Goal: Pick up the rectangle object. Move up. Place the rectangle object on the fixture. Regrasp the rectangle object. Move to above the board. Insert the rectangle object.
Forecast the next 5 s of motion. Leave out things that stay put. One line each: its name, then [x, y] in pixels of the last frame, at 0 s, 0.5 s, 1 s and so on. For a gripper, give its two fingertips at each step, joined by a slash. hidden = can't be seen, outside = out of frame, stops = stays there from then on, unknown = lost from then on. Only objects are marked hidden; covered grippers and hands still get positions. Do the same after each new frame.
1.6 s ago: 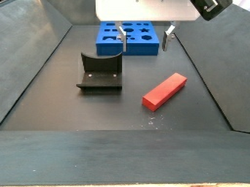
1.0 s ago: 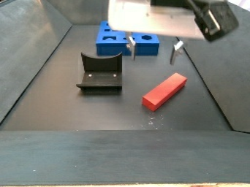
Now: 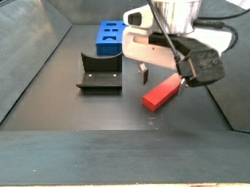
red rectangular block: [164, 92] [164, 92] [164, 92] [166, 92] [167, 93] [167, 92] [167, 89] [167, 83] [169, 75] [171, 66] [173, 57]
gripper: [146, 84]/[177, 94] [148, 89]/[176, 100] [147, 90]/[174, 103] [148, 94]/[175, 107] [155, 98]/[167, 104] [154, 98]/[166, 104] [154, 95]/[166, 102] [154, 88]/[167, 94] [156, 80]/[169, 86] [156, 71]/[170, 78] [158, 61]/[172, 68]

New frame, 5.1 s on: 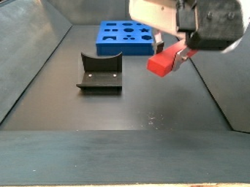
red rectangular block: [173, 55] [164, 41] [154, 27] [141, 16] [130, 13] [123, 14] [118, 17] [111, 17] [106, 16] [103, 20] [102, 32]
gripper: [159, 59]/[173, 66] [162, 44]/[178, 50] [146, 28]/[162, 33] [130, 21]/[146, 24] [119, 19]/[135, 21] [114, 24]/[130, 25] [109, 24]/[125, 24] [103, 23]/[119, 23] [97, 23]/[114, 23] [94, 23]/[110, 23] [96, 40]/[111, 40]

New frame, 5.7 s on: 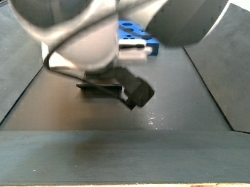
gripper: [98, 66]/[111, 66] [87, 72]/[115, 72] [83, 58]/[113, 58] [80, 41]/[113, 39] [76, 12]/[109, 9] outside outside outside outside outside [82, 3]/[115, 1]

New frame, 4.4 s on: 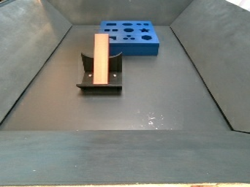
red rectangular block: [101, 59] [101, 59] [101, 59] [101, 59] [99, 57] [90, 46] [78, 28] [77, 8] [100, 0] hidden hidden
gripper: outside outside [85, 24]/[116, 21] [88, 43]/[116, 41] [96, 53]/[108, 52] [84, 40]/[98, 40] [69, 17]/[87, 18] outside outside outside outside

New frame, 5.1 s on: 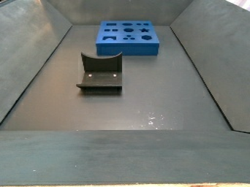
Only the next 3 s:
red rectangular block: hidden hidden [122, 0] [115, 0] [112, 0] [109, 2] [111, 9]

